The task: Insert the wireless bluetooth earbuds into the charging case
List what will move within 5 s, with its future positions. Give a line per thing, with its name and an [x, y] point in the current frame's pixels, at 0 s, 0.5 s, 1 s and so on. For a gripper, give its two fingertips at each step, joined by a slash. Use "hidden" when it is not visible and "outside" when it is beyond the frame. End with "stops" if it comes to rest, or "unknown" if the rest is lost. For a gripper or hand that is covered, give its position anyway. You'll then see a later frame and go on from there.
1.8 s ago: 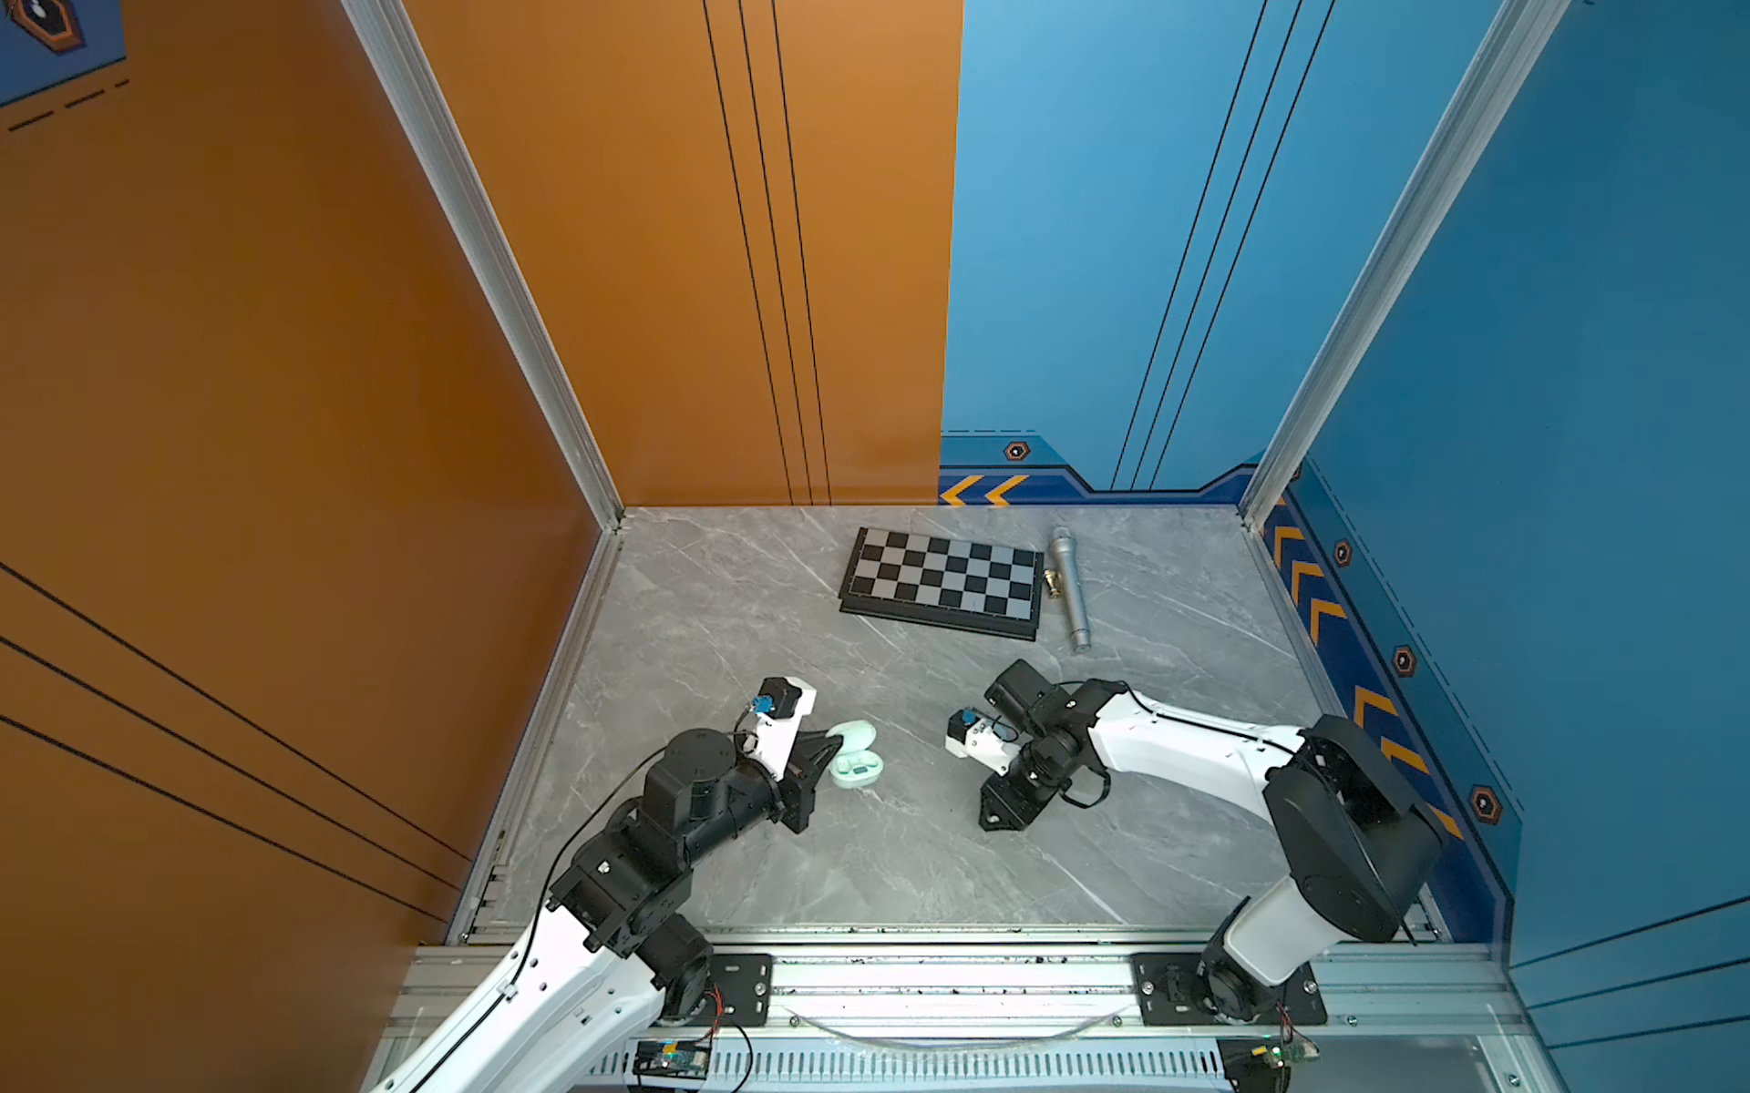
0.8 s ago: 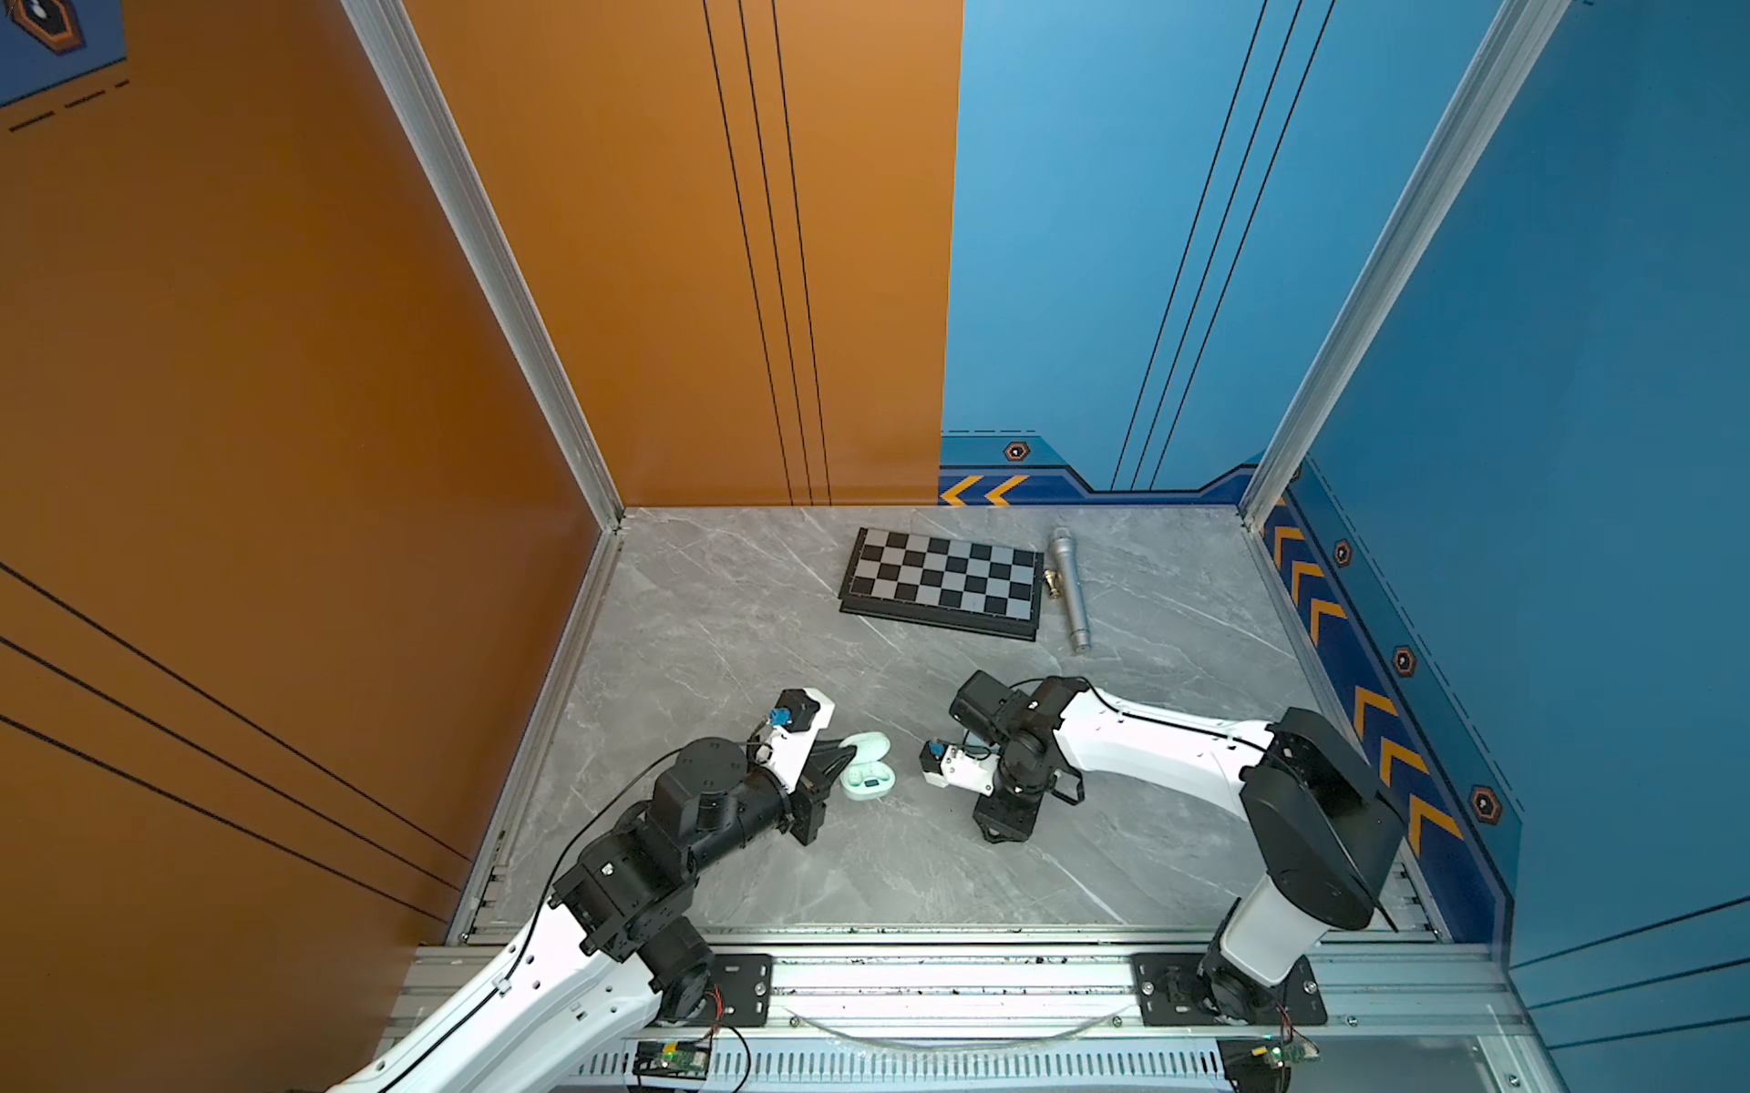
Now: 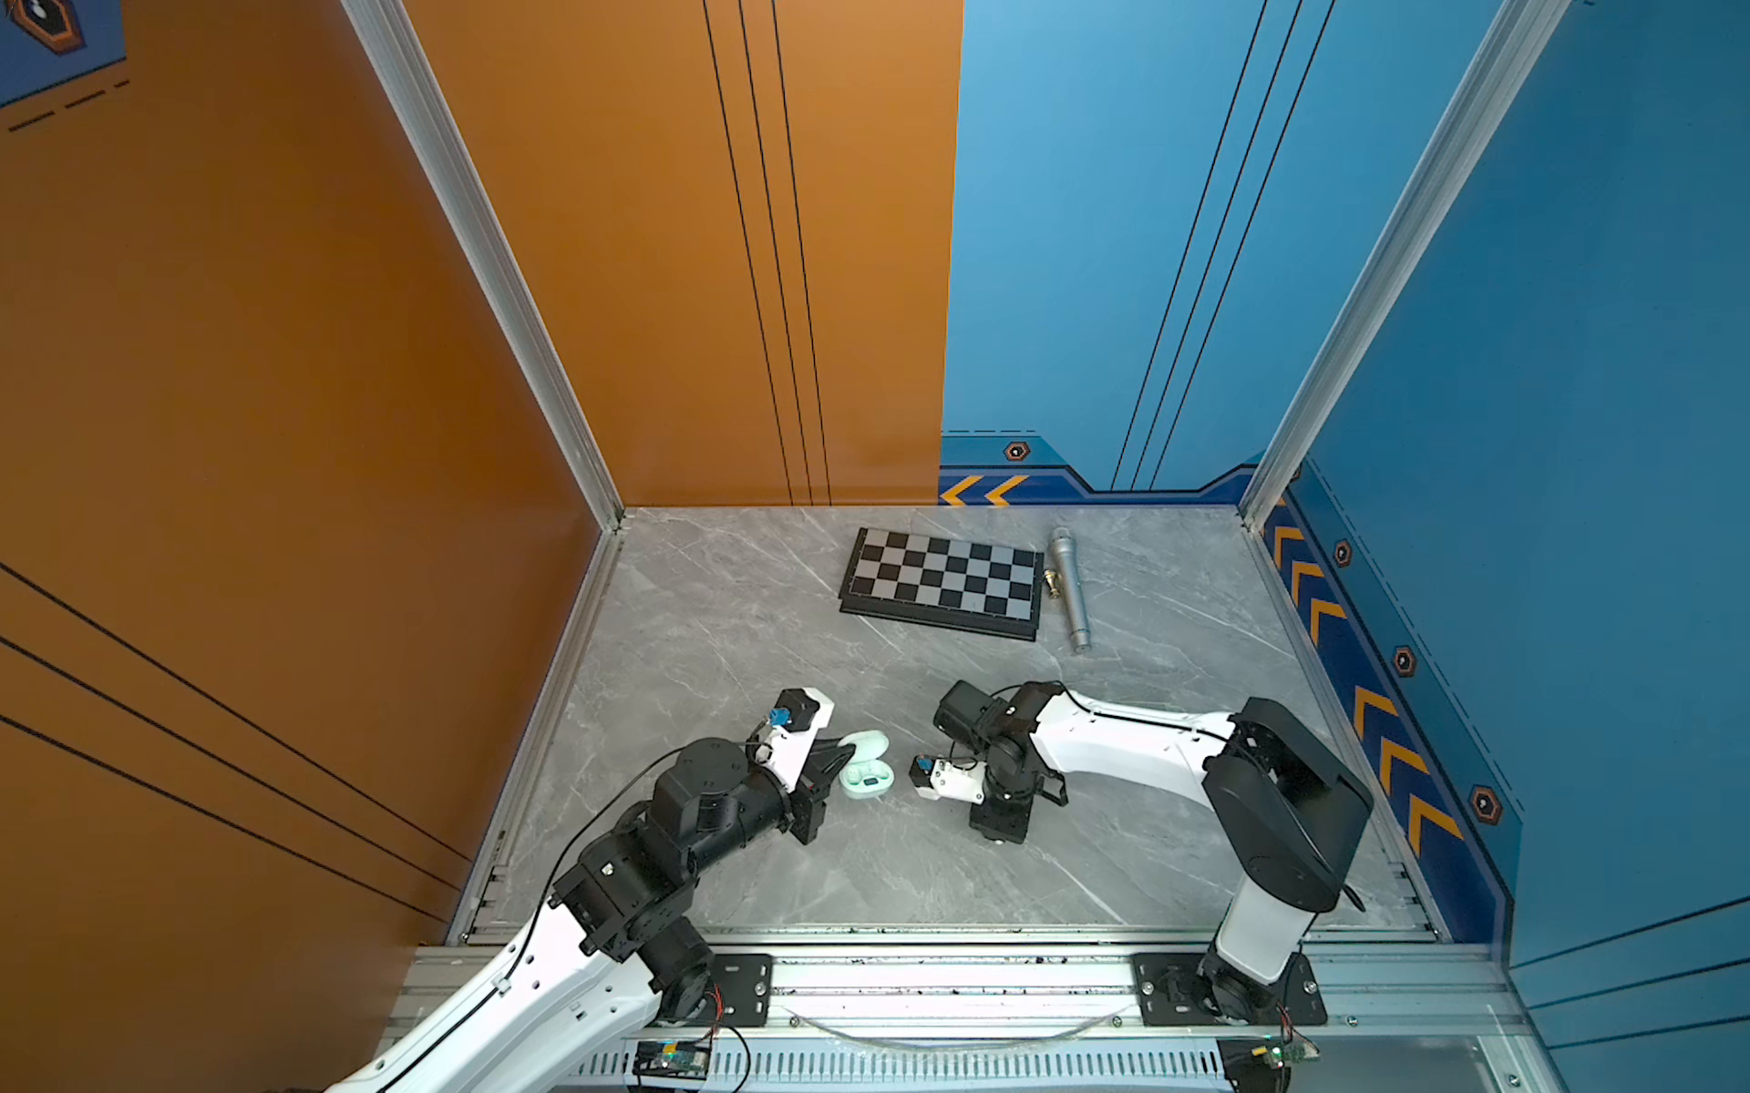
mint green charging case: [864, 765] [872, 754] [897, 727] [902, 713] stops
mint green earbud: [995, 836] [995, 839] [993, 724] [944, 709] [923, 703] [916, 708] stops
robot's left gripper: [849, 746]/[854, 750] [858, 736]/[862, 740] [881, 706]/[885, 710] [886, 691]/[891, 695] stops
robot's right gripper: [990, 837]/[993, 825] [992, 835]/[994, 827] [995, 719]/[1001, 716] [944, 694]/[949, 693] [925, 693]/[930, 692] [914, 705]/[920, 704] stops

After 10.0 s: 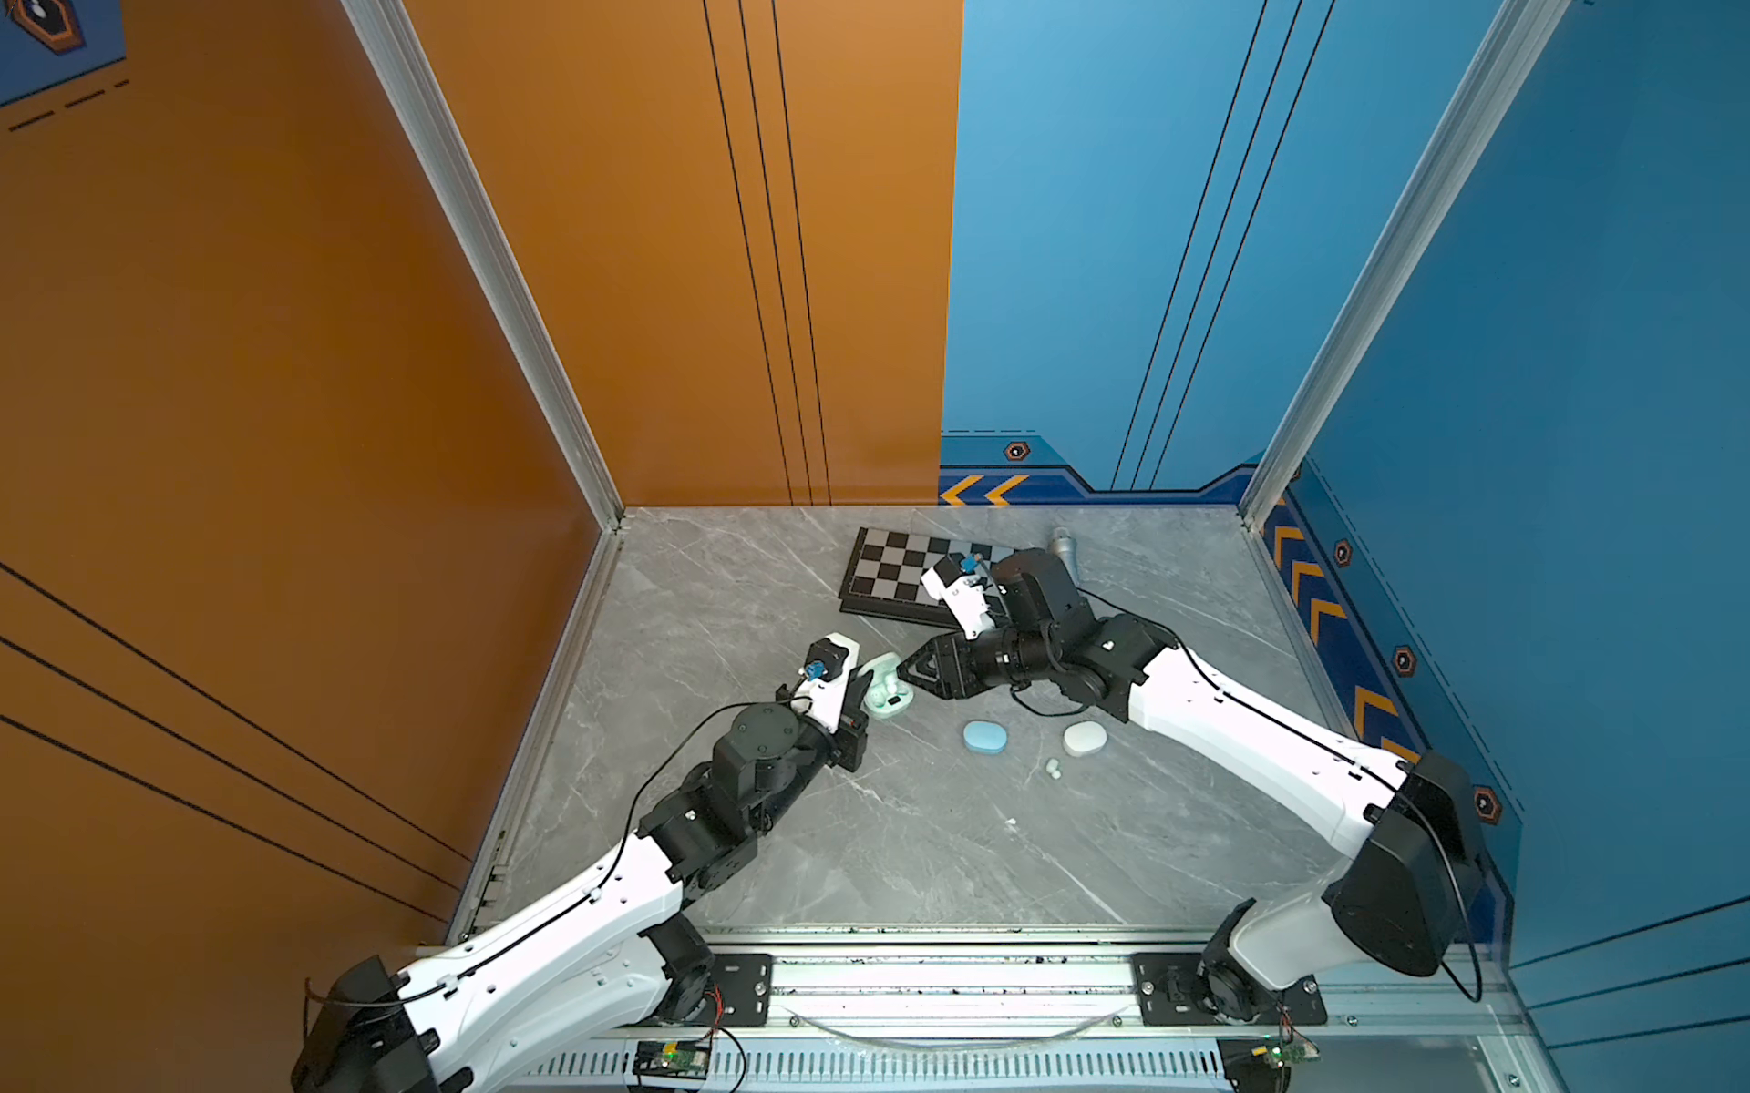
mint green charging case: [883, 686] [883, 686] [883, 689] [883, 686] [883, 683] [860, 681] [836, 679] [812, 678] [793, 686] [790, 705] [785, 702]
mint green earbud: [897, 680] [891, 683] [883, 691] [889, 686] [891, 683] [906, 739] [921, 794] [935, 850] stops
robot's left gripper: [865, 670]/[870, 673] [864, 670]/[870, 673] [865, 671]/[870, 674] [864, 668]/[869, 671] [862, 666]/[868, 669] [844, 668]/[849, 671] [800, 665]/[805, 667] [790, 667]/[796, 669] [771, 675]/[777, 677] [769, 693]/[774, 694] [763, 692]/[769, 694]
robot's right gripper: [899, 673]/[916, 667] [892, 675]/[909, 669] [883, 683]/[899, 678] [887, 678]/[897, 675] [891, 674]/[899, 672] [897, 668]/[905, 666] [915, 757]/[920, 747] [915, 764]/[921, 747] [953, 831]/[962, 810] [943, 821]/[957, 805] [969, 807]/[1005, 825]

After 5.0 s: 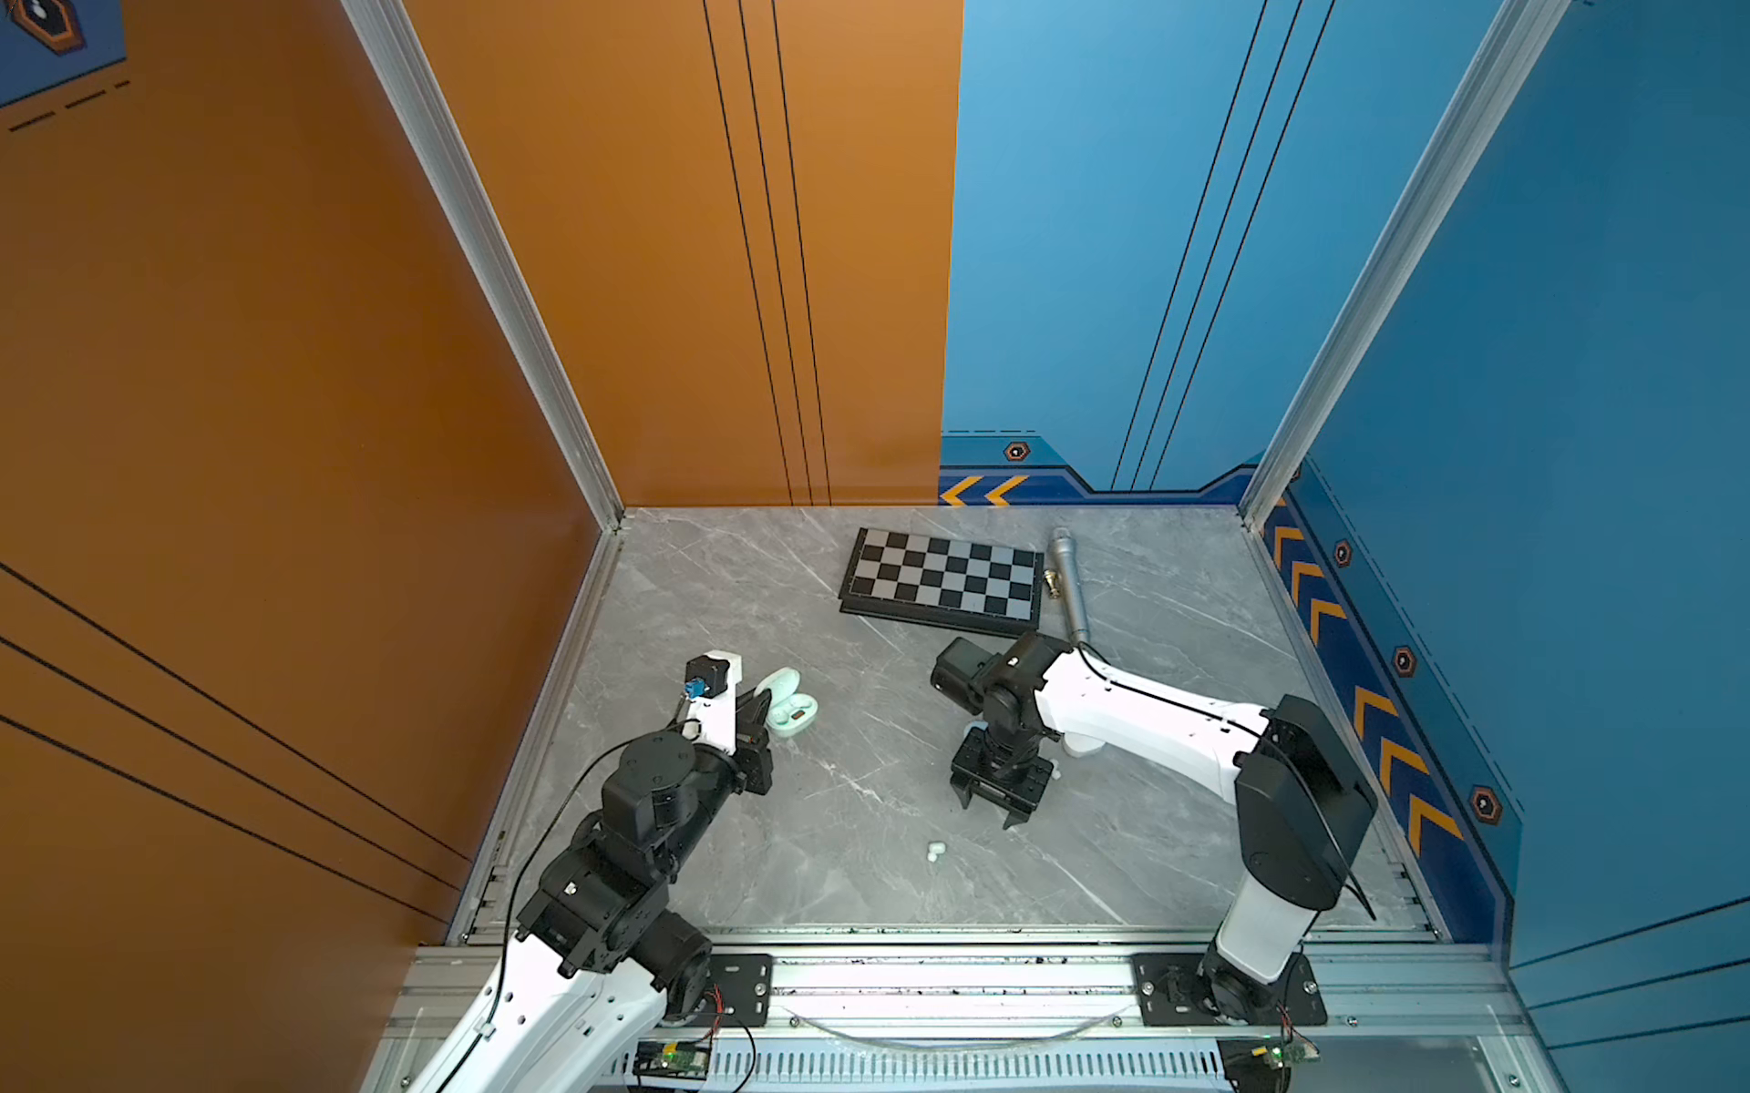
mint green charging case: [785, 702] [779, 691] [779, 687] [778, 686] [778, 686] [783, 687] [795, 686] [835, 676] [876, 666] [903, 651] [920, 645]
mint green earbud: [935, 850] [935, 850] [935, 850] hidden hidden hidden hidden hidden [981, 650] [950, 642] [933, 650]
robot's left gripper: [763, 692]/[769, 694] [754, 682]/[761, 683] [756, 678]/[762, 679] [755, 677]/[761, 678] [753, 676]/[759, 678] [747, 676]/[753, 677] [770, 677]/[776, 678] [816, 664]/[821, 666] [859, 655]/[863, 657] [891, 631]/[894, 634] [910, 627]/[913, 630]
robot's right gripper: [969, 807]/[1005, 825] [917, 788]/[938, 816] [930, 811]/[949, 839] [929, 822]/[948, 851] [924, 825]/[938, 846] [924, 828]/[932, 840] [925, 803]/[930, 809] [951, 700]/[958, 704] [981, 634]/[986, 638] [942, 632]/[945, 632] [933, 642]/[935, 642]

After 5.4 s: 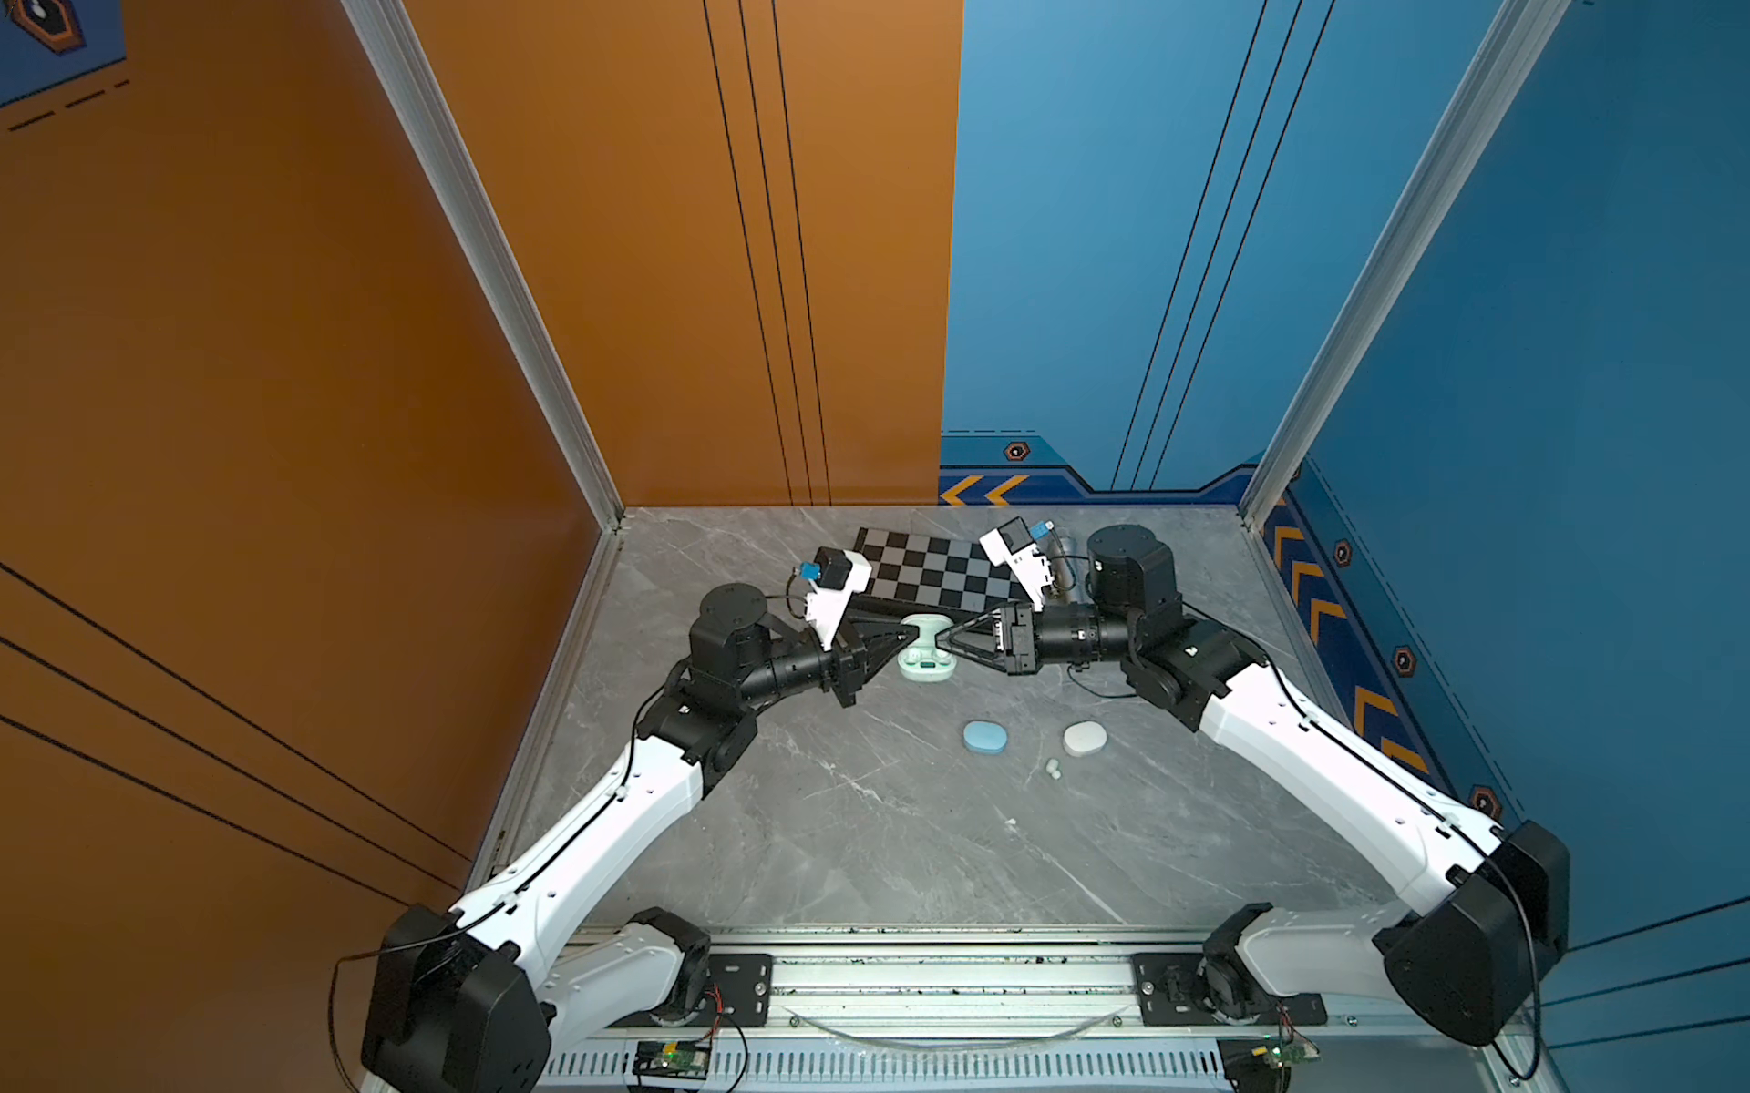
robot's right gripper: [938, 639]/[941, 638] [938, 650]/[941, 649] [940, 647]/[948, 644] [946, 633]/[957, 630] [964, 618]/[983, 616] [1053, 665]/[1078, 670] [1047, 750]/[1075, 756] [1040, 763]/[1067, 769] [1038, 758]/[1058, 763] stops

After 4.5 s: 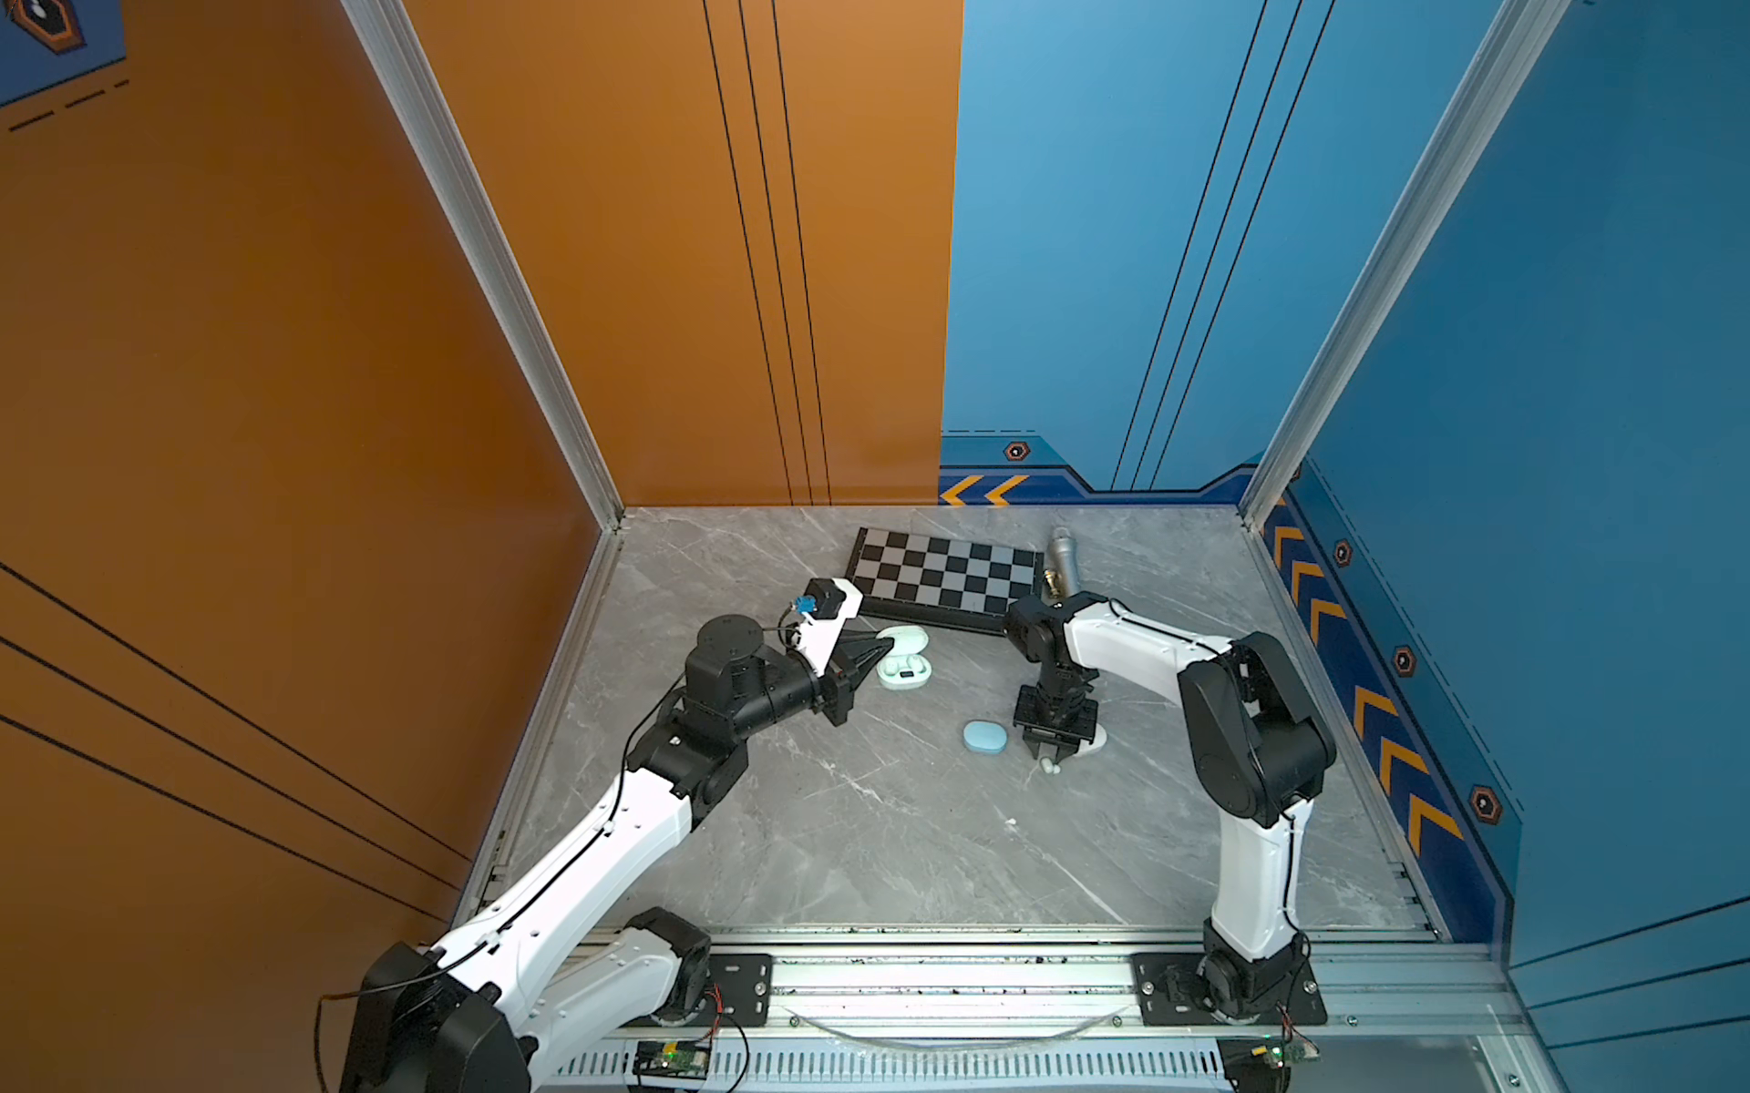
mint green charging case: [902, 656] [899, 652] [896, 653] [892, 660] [902, 649] [916, 633] [923, 621] [922, 618] [924, 618] [926, 619] [956, 658]
mint green earbud: [916, 669] [913, 668] [909, 669] [906, 674] [916, 662] [930, 646] [937, 634] [936, 631] [937, 631] [940, 631] [969, 671]
mint green earbud: [1053, 768] [1051, 768] [1050, 769] [1050, 770] [1004, 720] [945, 658] [909, 621] [909, 624] [912, 629] [917, 634] [947, 673]
robot's left gripper: [886, 637]/[890, 641] [886, 629]/[890, 633] [877, 634]/[881, 638] [875, 641]/[879, 645] [889, 628]/[893, 632] [896, 607]/[900, 610] [909, 599]/[913, 602] [907, 596]/[911, 600] [908, 597]/[912, 600] [908, 600]/[913, 603] [924, 619]/[928, 623]
robot's right gripper: [1039, 756]/[1057, 760] [1036, 757]/[1055, 759] [1036, 766]/[1053, 765] [1042, 766]/[1052, 765] [1042, 709]/[1049, 710] [979, 628]/[984, 630] [900, 613]/[905, 615] [904, 609]/[909, 611] [908, 616]/[913, 618] [912, 609]/[929, 612] [979, 565]/[999, 571]

